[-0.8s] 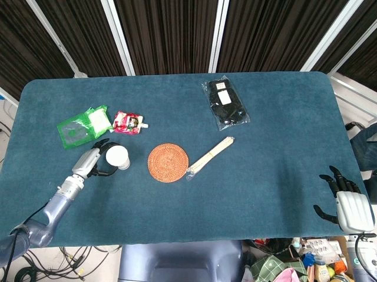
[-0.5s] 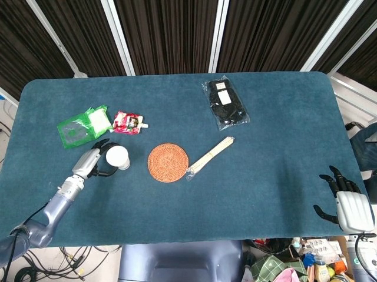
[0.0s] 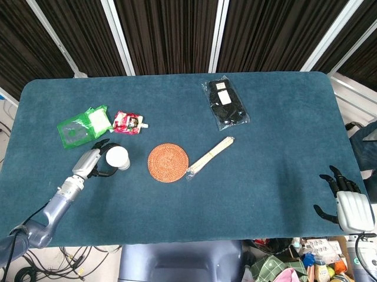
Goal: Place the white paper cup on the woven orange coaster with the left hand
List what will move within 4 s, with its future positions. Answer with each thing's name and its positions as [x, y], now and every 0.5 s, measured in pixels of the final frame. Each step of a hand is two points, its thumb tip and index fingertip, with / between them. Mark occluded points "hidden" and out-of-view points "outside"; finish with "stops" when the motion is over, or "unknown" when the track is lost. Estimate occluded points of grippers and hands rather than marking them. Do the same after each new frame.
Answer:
white paper cup: [118, 157] [118, 157] [120, 156] [140, 153] [155, 153] [162, 155] [164, 157] stops
left robot hand: [117, 168]/[121, 146] [117, 168]/[121, 146] [118, 167]/[122, 145] [138, 164]/[143, 141] [153, 163]/[158, 141] [160, 166]/[166, 143] [160, 171]/[166, 139] [146, 167]/[155, 131] [86, 164]/[83, 124]

